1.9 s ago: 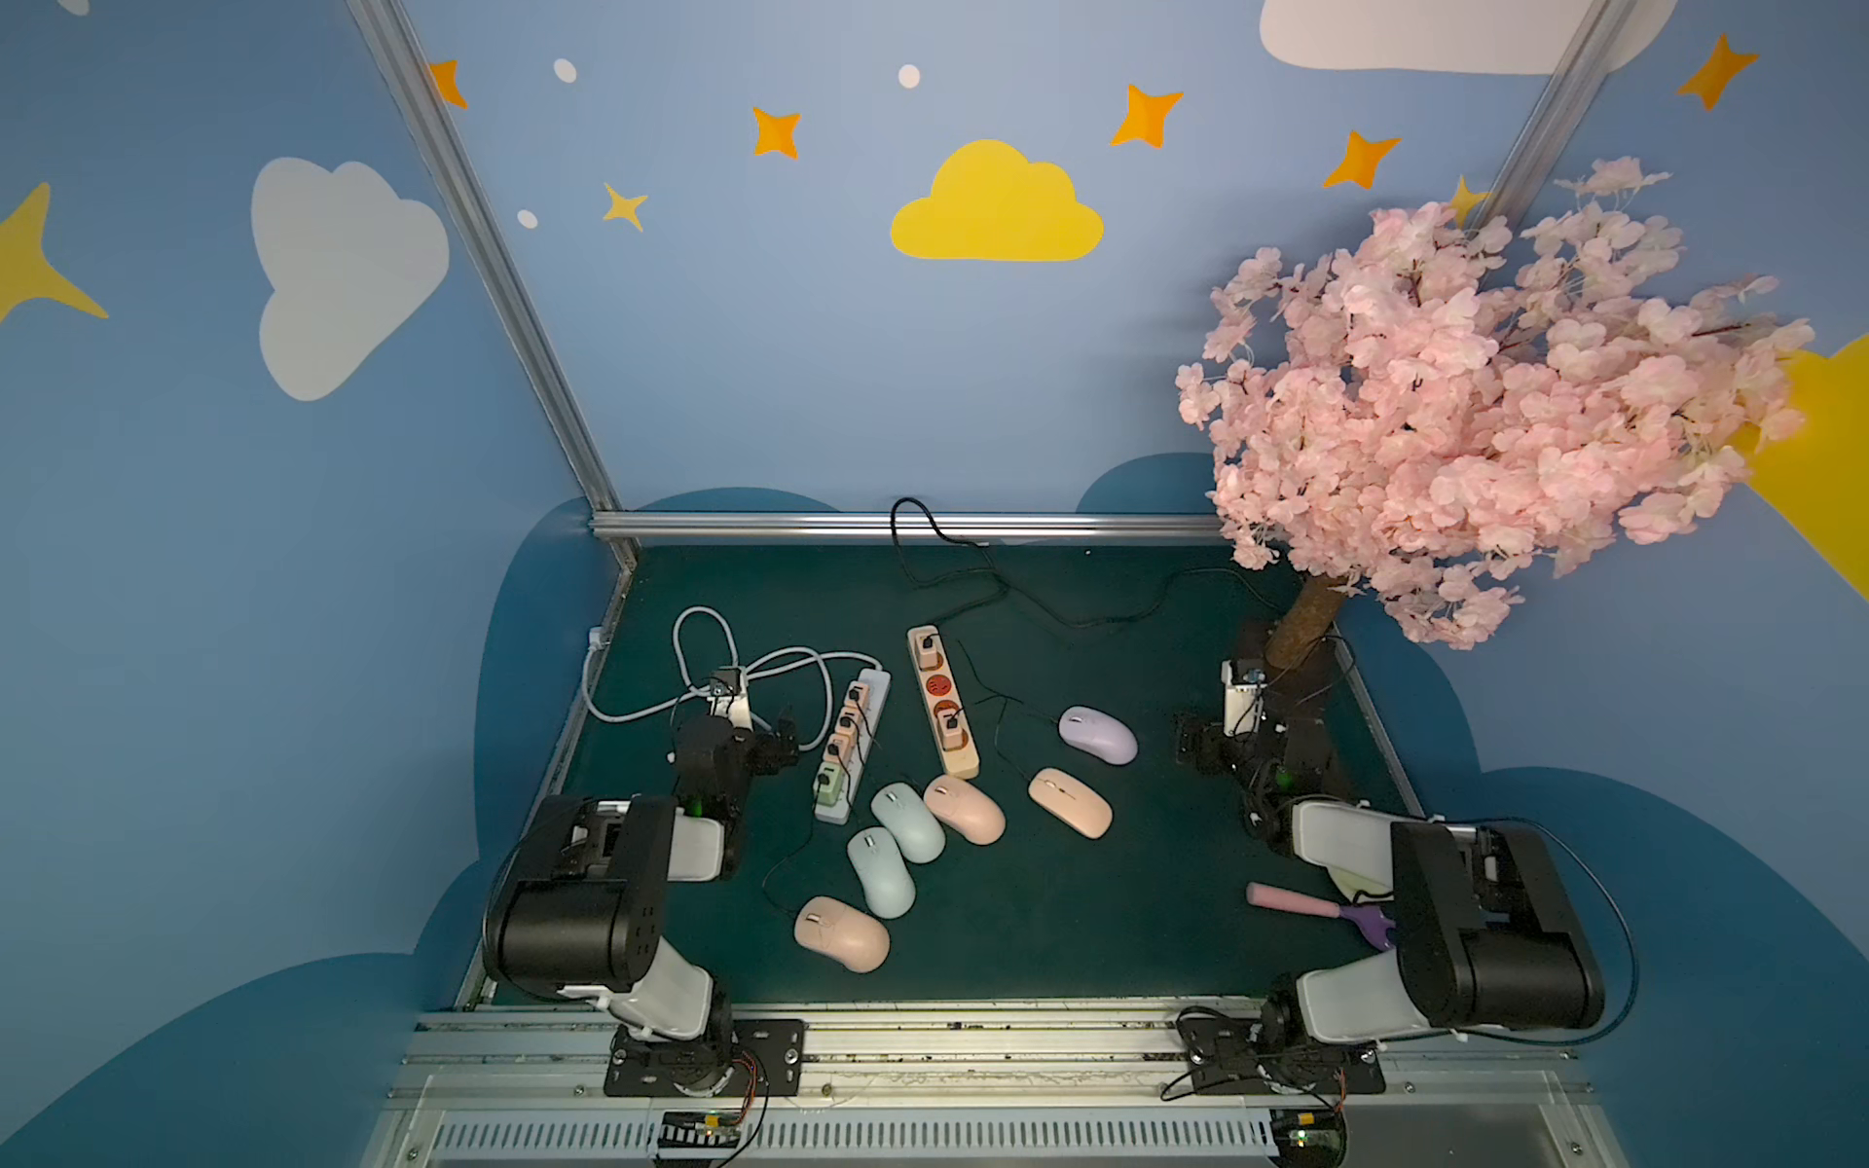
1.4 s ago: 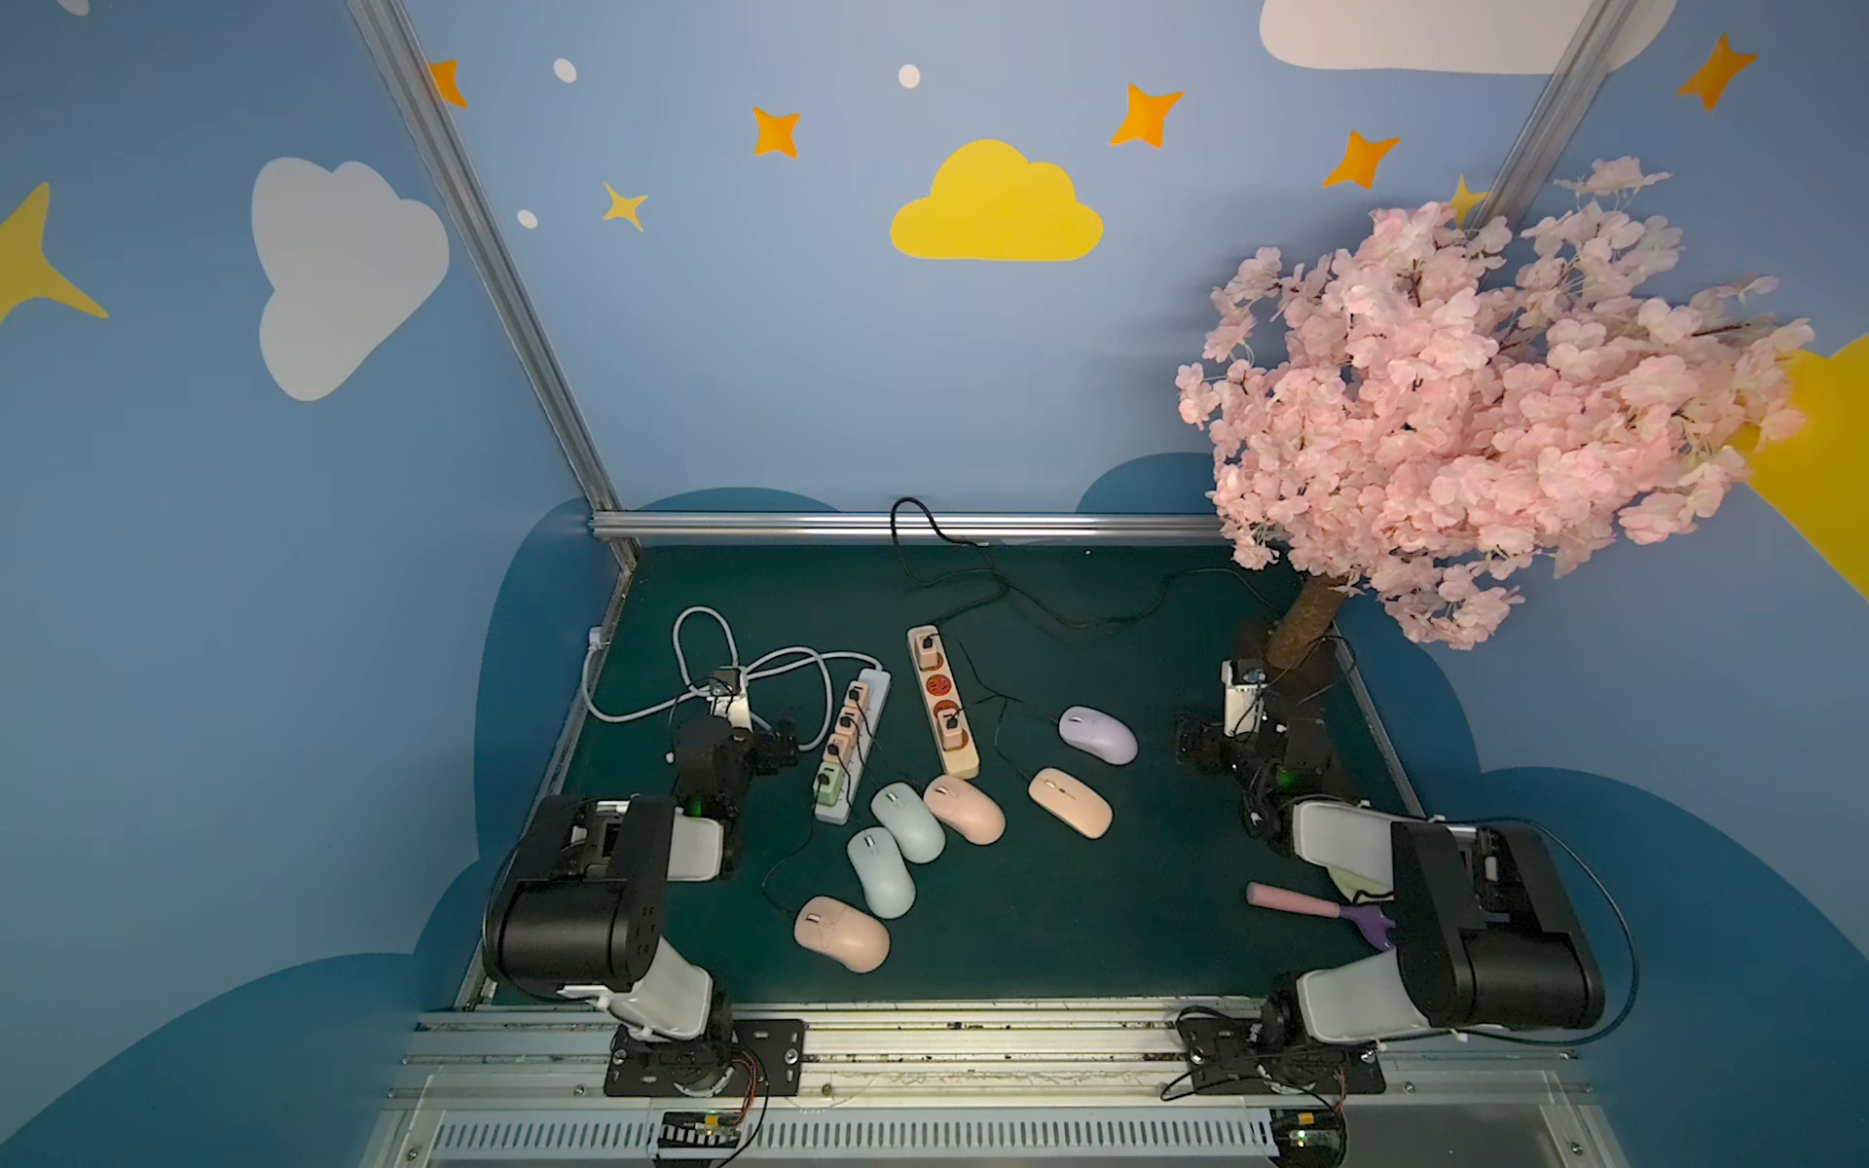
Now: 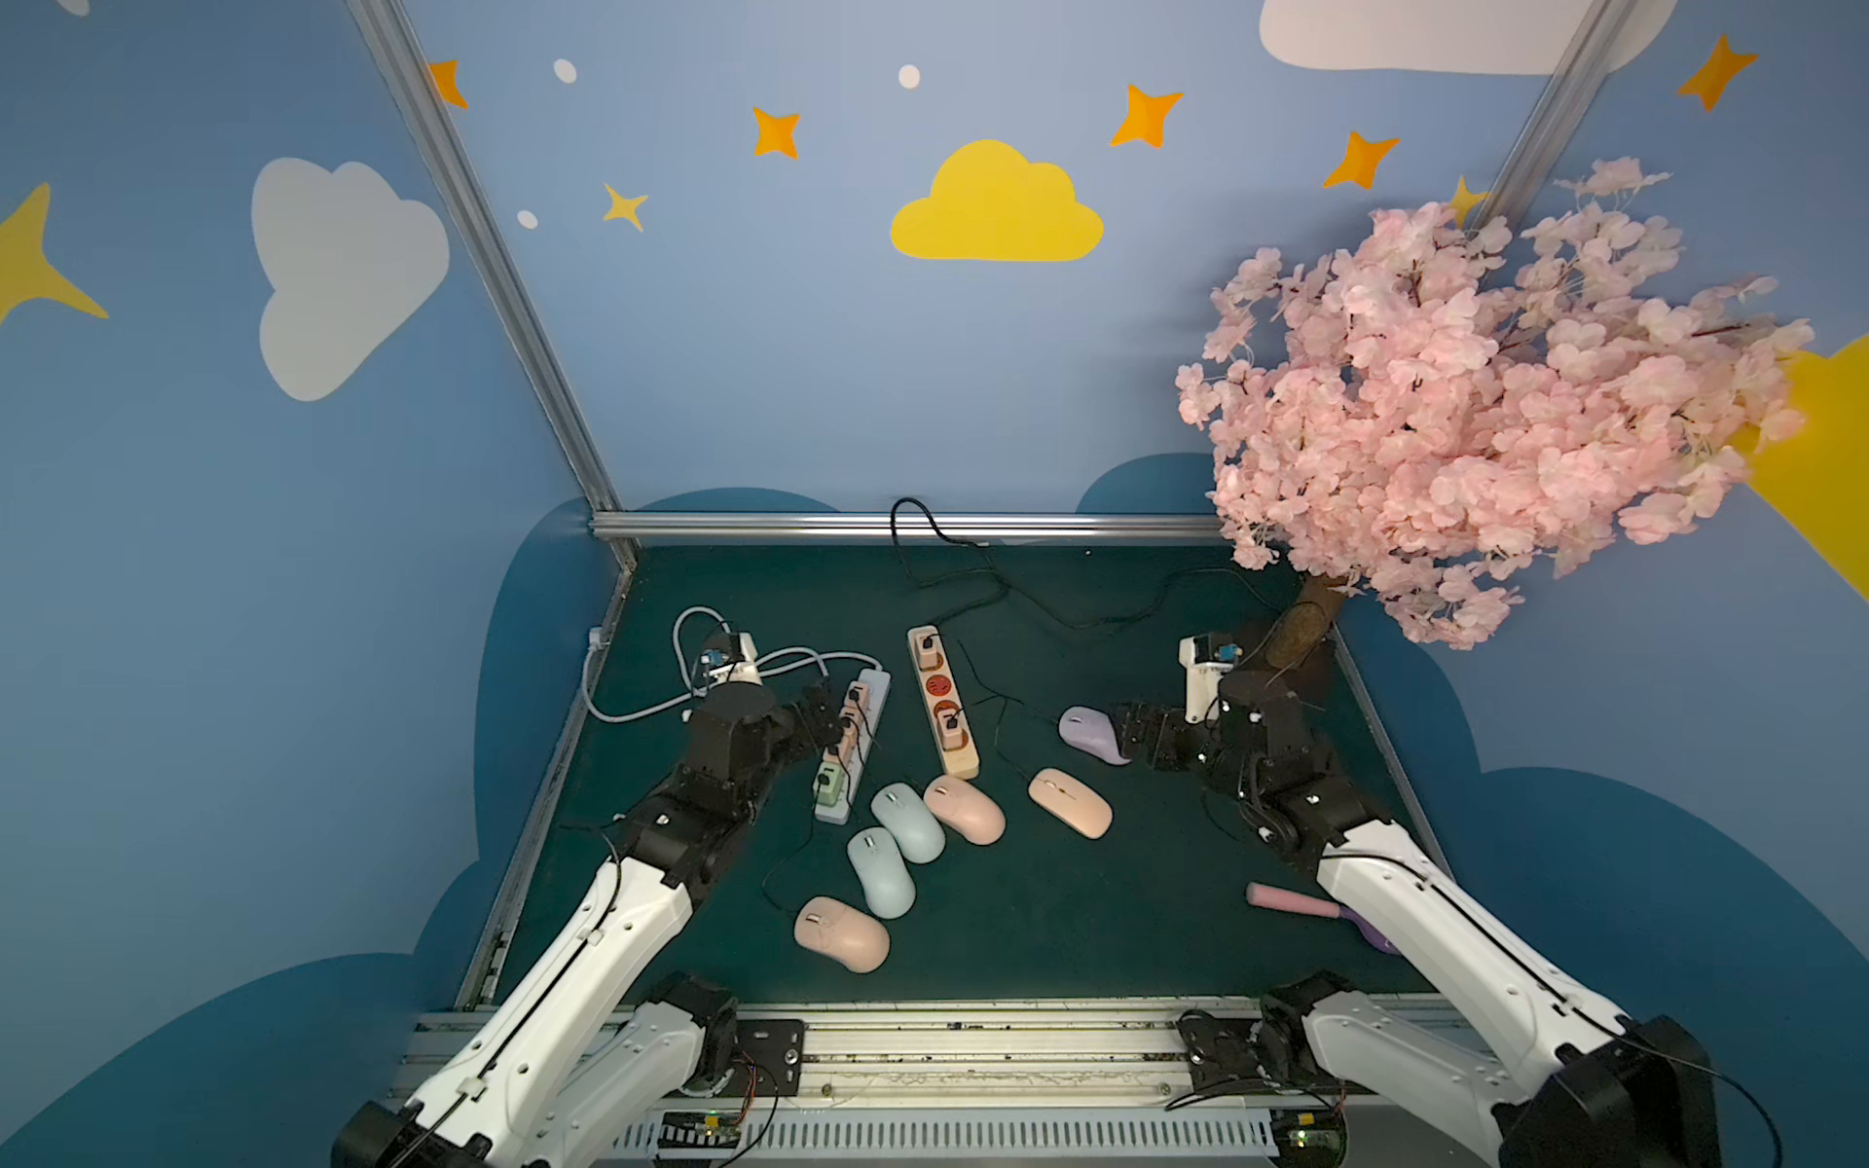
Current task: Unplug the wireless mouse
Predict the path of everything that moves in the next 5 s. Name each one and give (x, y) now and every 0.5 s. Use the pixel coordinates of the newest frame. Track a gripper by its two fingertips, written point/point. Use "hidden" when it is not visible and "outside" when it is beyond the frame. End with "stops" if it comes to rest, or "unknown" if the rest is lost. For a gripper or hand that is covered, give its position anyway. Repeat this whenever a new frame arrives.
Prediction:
pink wireless mouse: (841, 934) (841, 934) (841, 934) (841, 934) (841, 934) (841, 934) (841, 934) (848, 915) (857, 888) (866, 863) (876, 855)
thin black charging cable: (786, 858) (786, 858) (786, 858) (786, 858) (786, 858) (786, 858) (786, 858) (788, 845) (791, 827) (796, 811) (806, 806)
robot's left gripper: (750, 703)/(824, 684) (830, 746)/(903, 744) (836, 786)/(901, 775) (764, 846)/(825, 817) (728, 844)/(780, 797) (712, 821)/(745, 766) (712, 820)/(745, 765) (713, 821)/(746, 765) (722, 817)/(754, 763) (772, 834)/(813, 786) (814, 857)/(840, 822)
robot's right gripper: (1114, 704)/(1178, 707) (1045, 751)/(1108, 742) (990, 789)/(1047, 765) (948, 847)/(1000, 814) (857, 925)/(897, 871) (817, 944)/(851, 888) (827, 969)/(857, 910) (827, 965)/(853, 910) (831, 954)/(853, 914) (853, 880)/(881, 849) (859, 864)/(887, 840)

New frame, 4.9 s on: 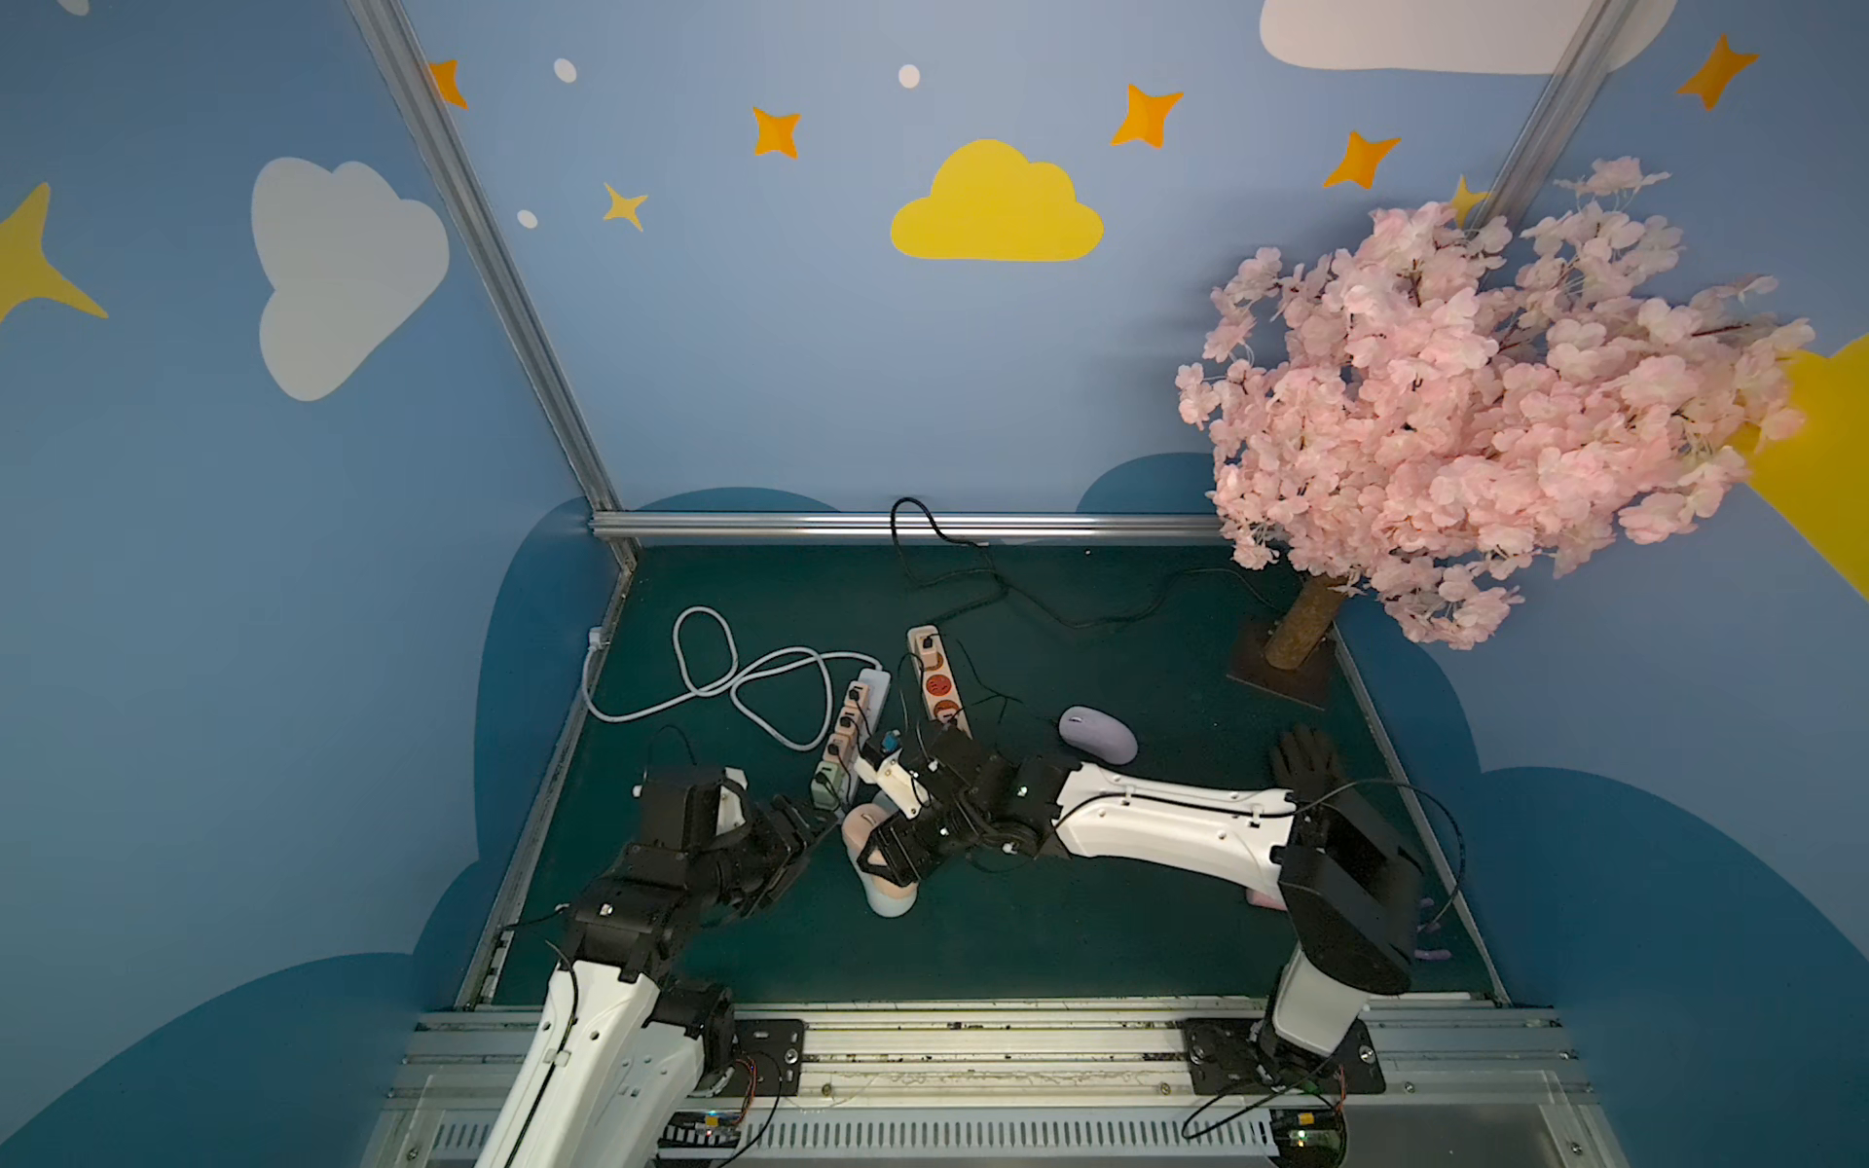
pink wireless mouse: (876, 853) (873, 868) (873, 879) (877, 875) (914, 883) (1013, 894) (1174, 894) stops
thin black charging cable: (806, 806) (806, 809) (806, 812) (806, 812) (802, 803) (799, 797) (803, 803) (803, 806) (798, 816) (786, 850) (789, 853)
robot's left gripper: (807, 856)/(834, 821) (826, 831)/(844, 806) (831, 816)/(838, 807) (834, 812)/(834, 811) (827, 771)/(827, 770) (827, 770)/(827, 770) (824, 797)/(824, 796) (821, 801)/(822, 801) (814, 813)/(815, 812) (751, 851)/(795, 824) (769, 790)/(816, 781)
robot's right gripper: (863, 863)/(892, 839) (859, 881)/(884, 854) (858, 896)/(883, 866) (862, 893)/(887, 863) (915, 916)/(940, 884) (979, 880)/(1014, 855) (1153, 884)/(1198, 881) (1160, 878)/(1205, 884) (1148, 888)/(1203, 896) (1128, 843)/(1193, 848) (1043, 824)/(1091, 810)

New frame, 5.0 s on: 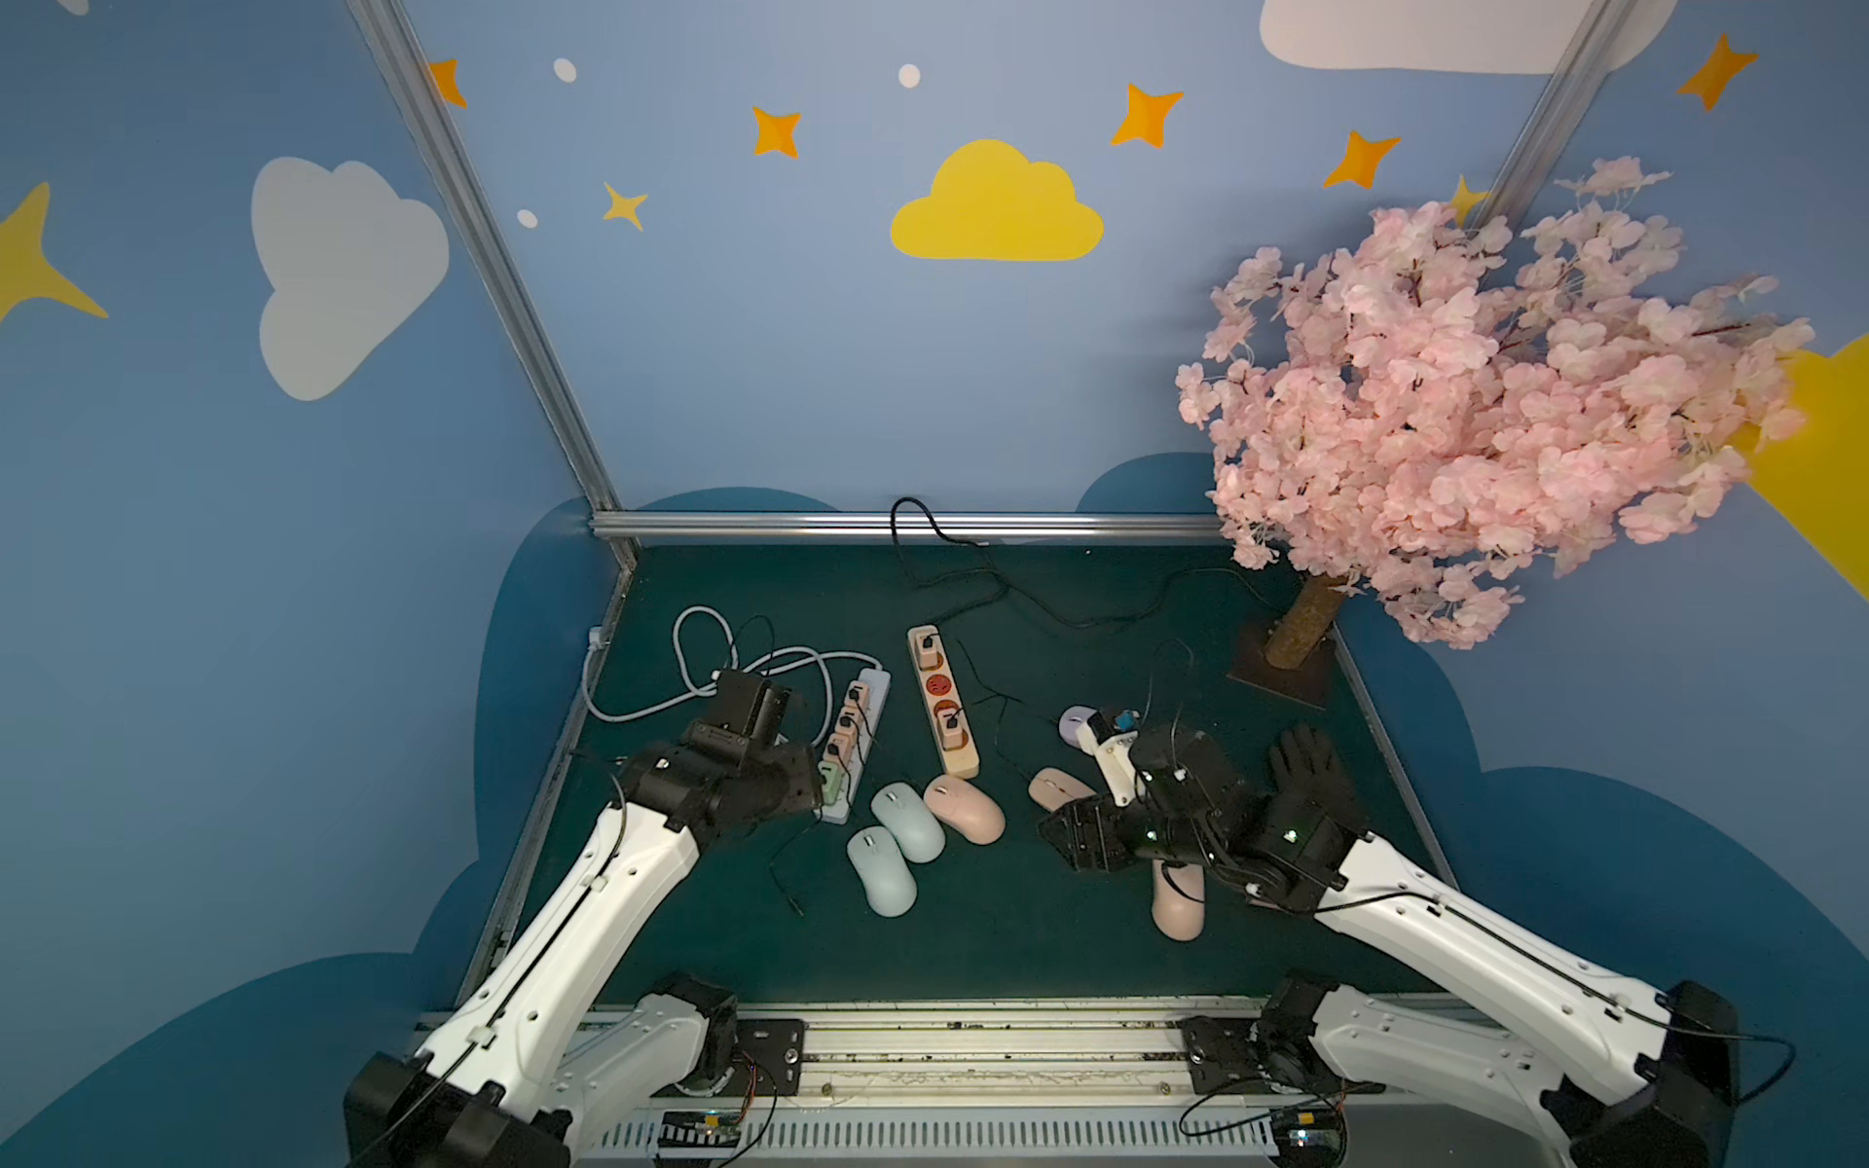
light blue mouse: (879, 870) (879, 870) (879, 870) (879, 870) (879, 870) hidden hidden hidden (926, 837) stops
light blue mouse: (908, 821) (908, 821) (908, 821) (908, 821) (908, 821) hidden hidden hidden hidden hidden (905, 783)
robot's left gripper: (769, 790)/(816, 781) (807, 785)/(841, 787) (810, 784)/(835, 786) (814, 783)/(832, 785) (815, 785)/(833, 786) (817, 787)/(834, 786) (818, 788)/(835, 787) (820, 790)/(837, 788) (819, 805)/(835, 801) stops
robot's right gripper: (1042, 824)/(1091, 810) (1040, 826)/(1079, 809) (1045, 825)/(1083, 807) (1049, 828)/(1086, 809) (960, 860)/(988, 840) (842, 879)/(851, 871) (842, 888)/(851, 881) (870, 853)/(890, 844) (861, 818)/(885, 815) (858, 810)/(881, 811) (848, 838)/(870, 837)

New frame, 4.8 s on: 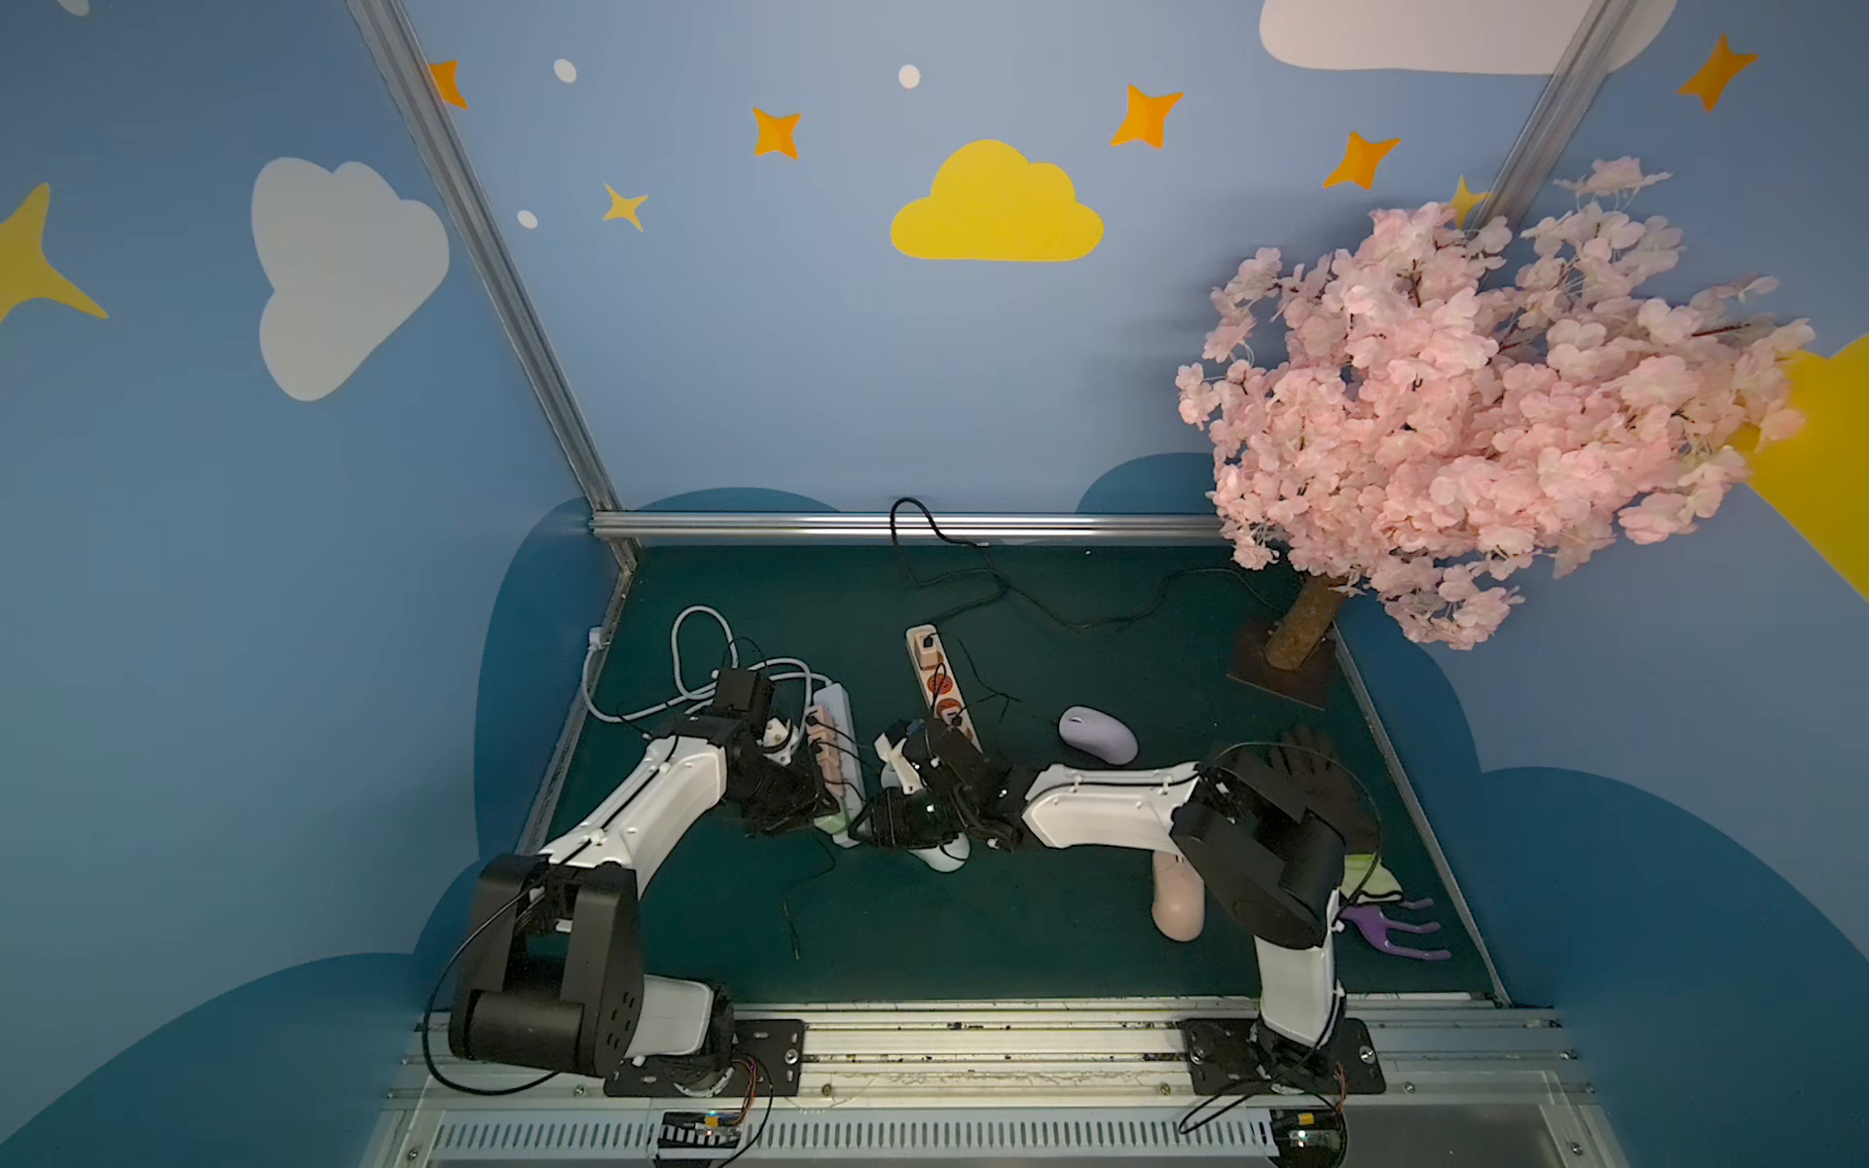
green USB charger: (829, 818) (829, 814) (829, 811) (827, 809) (826, 803) (821, 809) (821, 809) (821, 805) (821, 803) (812, 801) (797, 799)
thin black charging cable: (803, 882) (803, 882) (802, 881) (800, 879) (800, 876) (797, 873) (797, 870) (795, 864) (794, 860) (789, 856) (779, 852)
robot's left gripper: (820, 818)/(835, 811) (819, 815)/(833, 806) (820, 813)/(833, 804) (818, 810)/(831, 800) (816, 805)/(829, 795) (809, 809)/(822, 800) (806, 808)/(820, 799) (804, 802)/(818, 793) (803, 801)/(817, 792) (795, 796)/(810, 788) (787, 799)/(803, 790)

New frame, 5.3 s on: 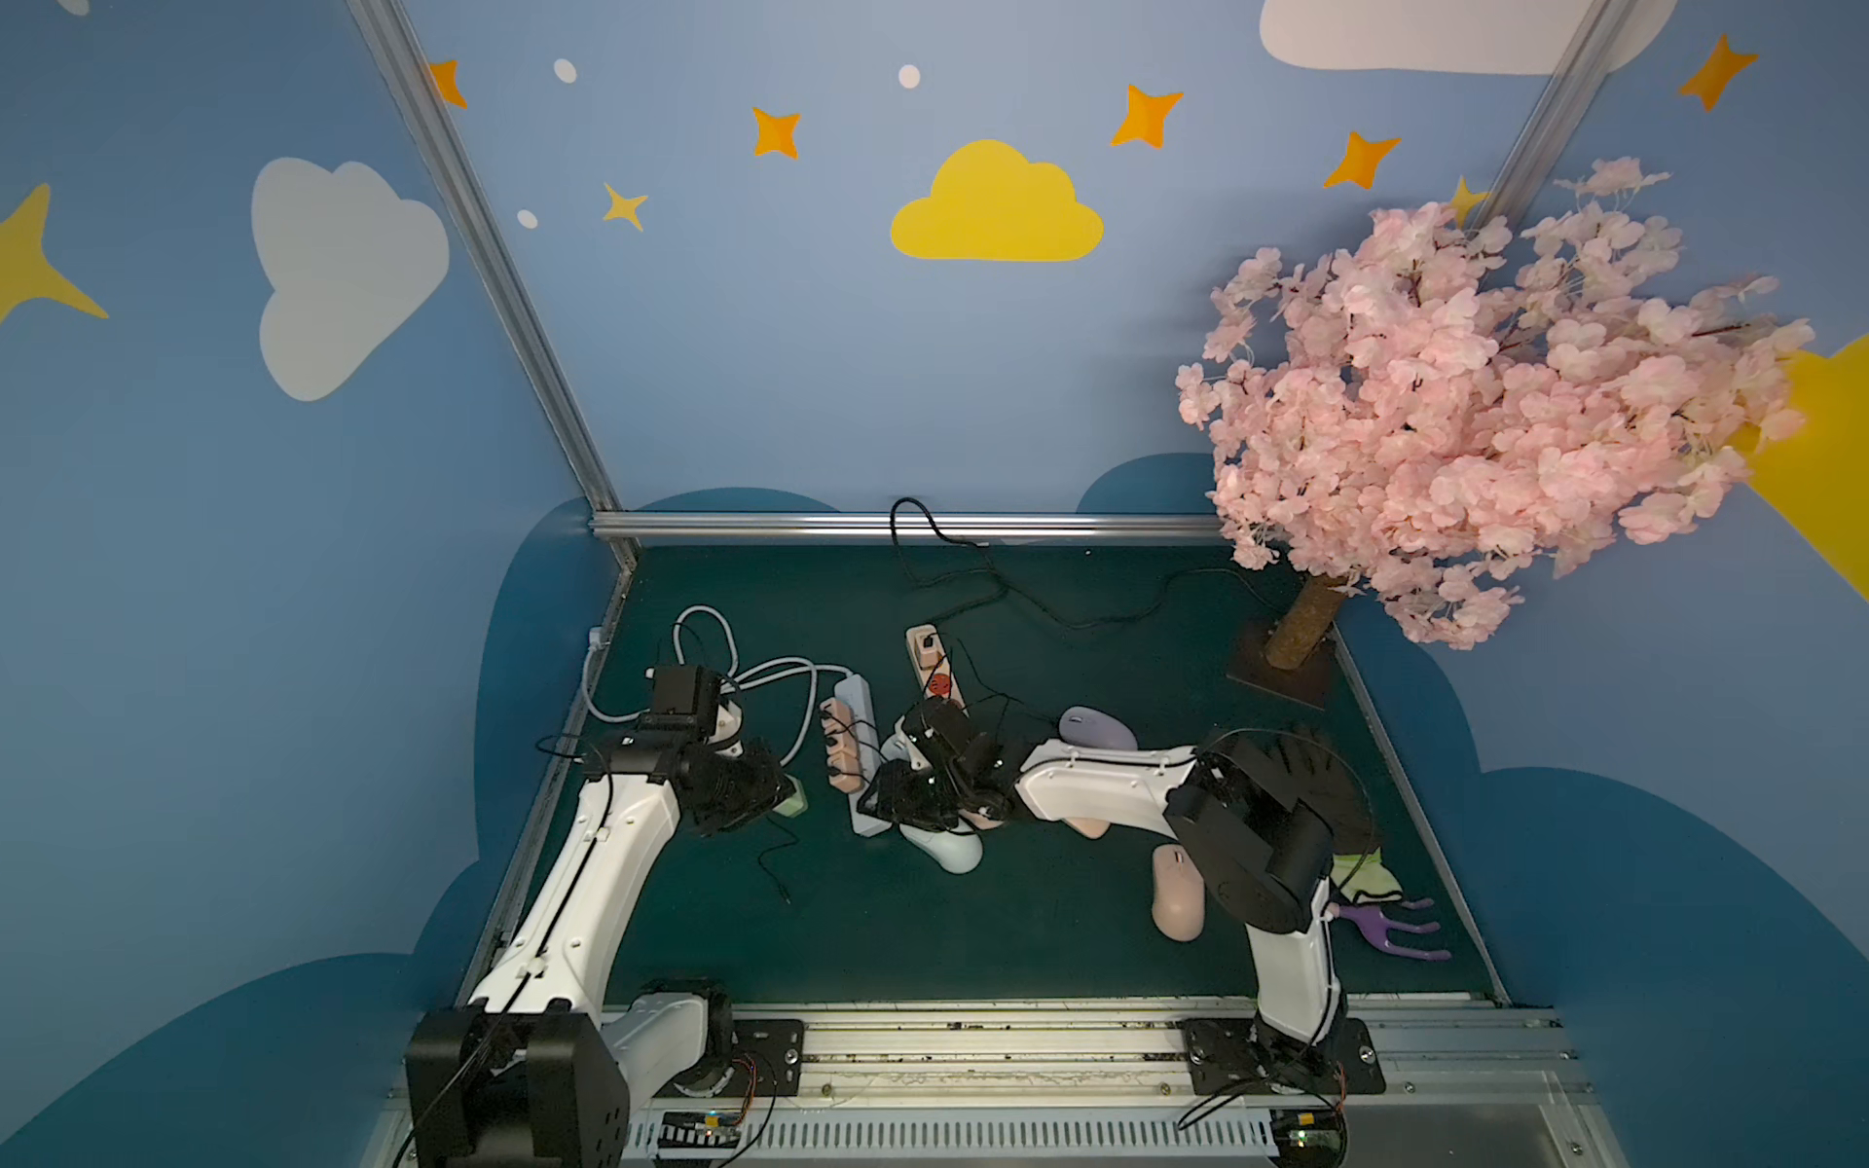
green USB charger: (789, 797) (809, 771) (895, 758) (960, 762) (984, 764) (991, 766) (999, 761) (1013, 762) (1047, 771) (1122, 779) hidden
thin black charging cable: (774, 850) (781, 839) (856, 825) (909, 823) (925, 824) (930, 825) (933, 821) (916, 812) (889, 809) (902, 828) (949, 845)
robot's left gripper: (775, 801)/(790, 792) (790, 775)/(806, 769) (882, 760)/(897, 759) (951, 761)/(965, 762) (971, 765)/(984, 767) (976, 764)/(988, 766) (955, 760)/(974, 765) (962, 760)/(963, 760) (900, 722)/(900, 722) (924, 760)/(924, 760) (983, 794)/(983, 794)
robot's right gripper: (861, 806)/(891, 812) (876, 774)/(911, 771) (977, 754)/(1023, 725) (1011, 778)/(1054, 709) (983, 807)/(1011, 726) (978, 779)/(991, 742) (996, 773)/(1011, 737) (1002, 773)/(1018, 738) (1033, 803)/(1052, 775) (1111, 796)/(1142, 791) (1155, 801)/(1186, 806)

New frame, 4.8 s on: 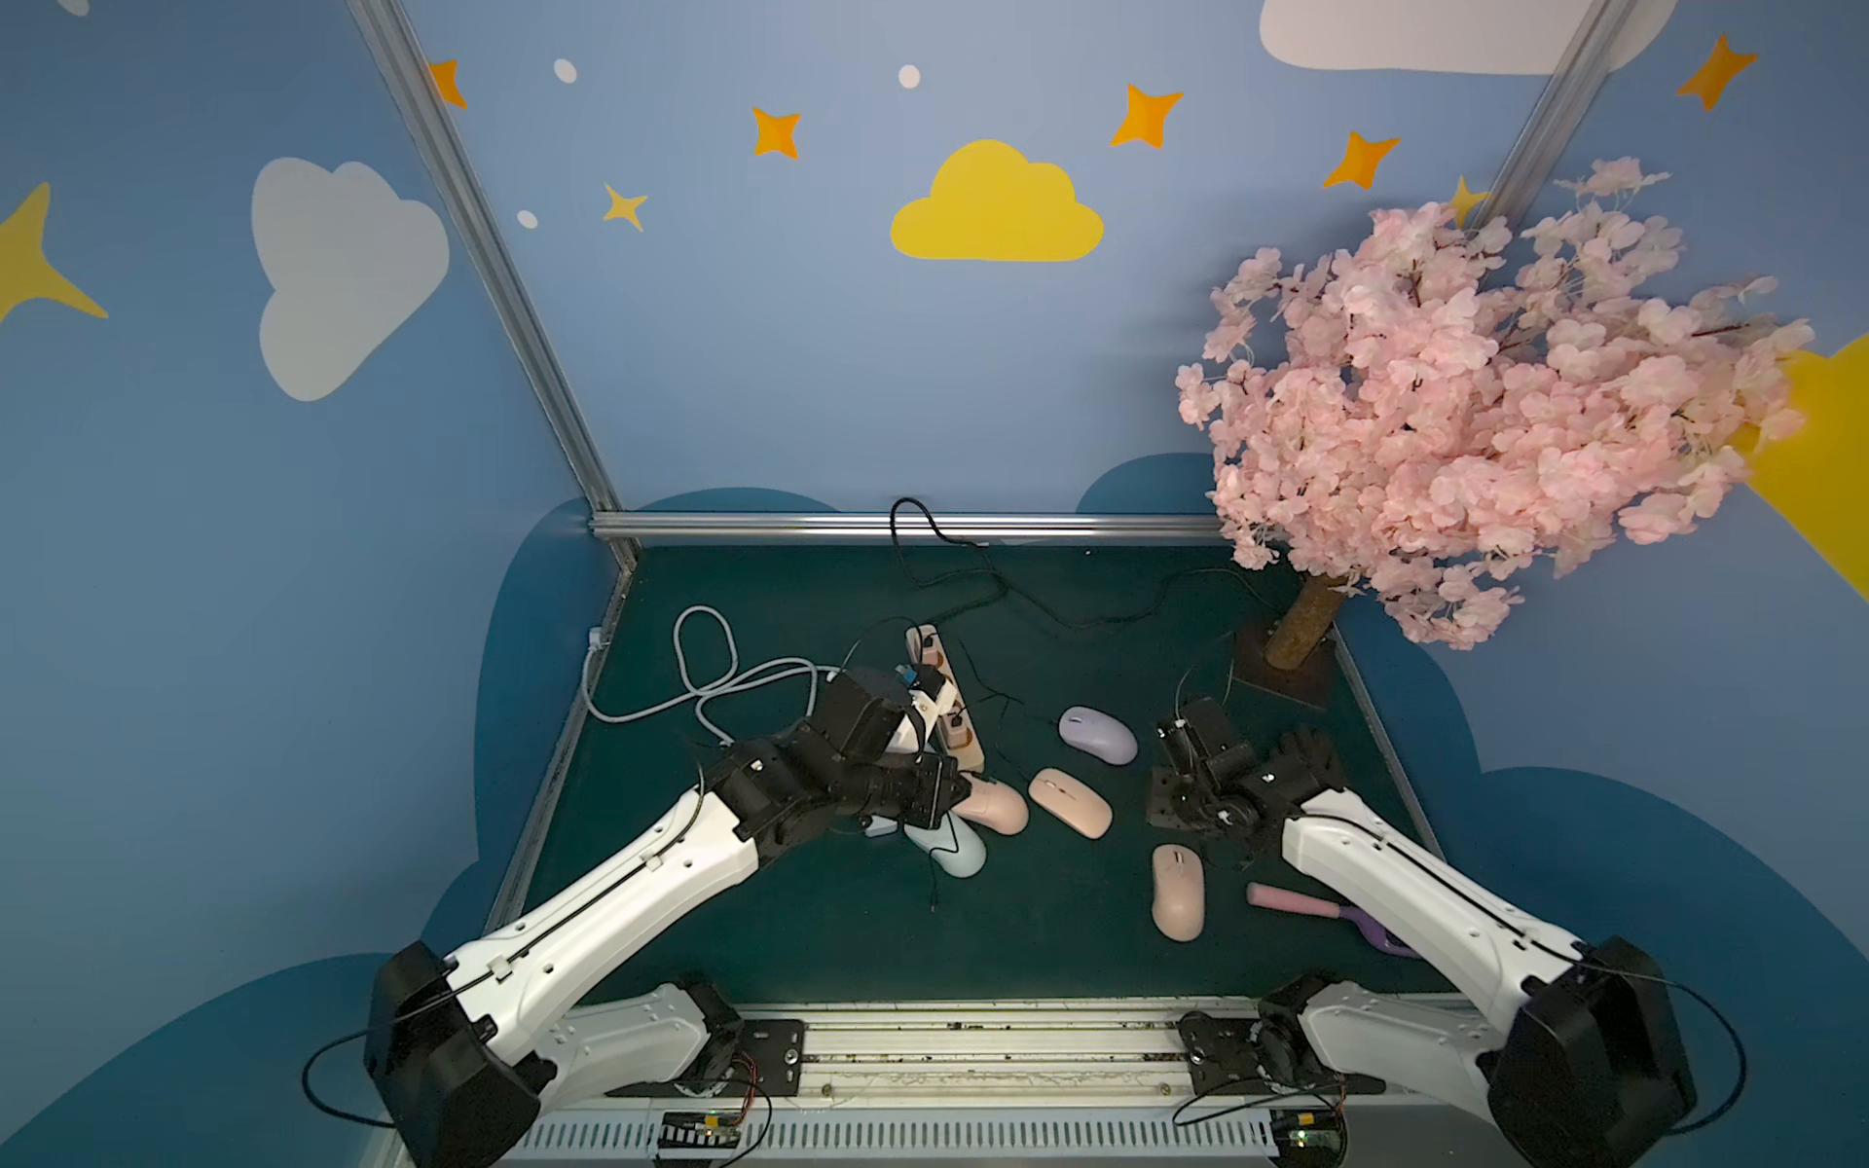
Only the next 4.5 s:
thin black charging cable: (940, 844) (961, 847) (967, 850) (1018, 862) (1083, 864) (1113, 868) stops
robot's left gripper: (966, 789)/(966, 789) (990, 793)/(991, 793) (1000, 798)/(1000, 798) (1068, 818)/(1069, 818) (1157, 825)/(1157, 825) (1156, 782)/(1162, 782) (1122, 764)/(1159, 768) (994, 747)/(1035, 755) (849, 771)/(890, 764) (809, 786)/(844, 768)
robot's right gripper: (1156, 795)/(1187, 799) (1144, 792)/(1173, 795) (1151, 804)/(1192, 811) (1190, 758)/(1240, 775) (1255, 774)/(1307, 800) (1249, 777)/(1303, 803) (1228, 776)/(1290, 800) (1075, 799)/(1128, 783) (971, 844)/(1016, 811) (947, 867)/(996, 827)

